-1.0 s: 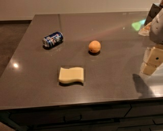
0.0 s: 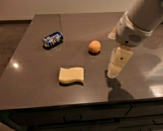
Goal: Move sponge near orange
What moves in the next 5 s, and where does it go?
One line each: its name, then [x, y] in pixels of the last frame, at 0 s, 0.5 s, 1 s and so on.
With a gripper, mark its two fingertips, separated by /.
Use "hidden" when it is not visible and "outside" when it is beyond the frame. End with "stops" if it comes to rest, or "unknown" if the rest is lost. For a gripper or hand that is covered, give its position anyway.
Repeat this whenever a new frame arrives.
yellow sponge: [71, 75] [71, 75] [71, 75] [71, 75] [73, 73] [76, 69] [79, 66] [88, 60] [96, 59] [99, 59] [101, 58]
robot gripper: [111, 76]/[109, 37] [92, 85]/[91, 46] [81, 93]/[82, 55] [78, 94]/[79, 62] [79, 89]/[80, 63] [82, 81]/[82, 63] [84, 72]/[85, 62] [93, 66]/[94, 56] [100, 65]/[101, 55] [103, 66]/[105, 53] [104, 70]/[106, 49]

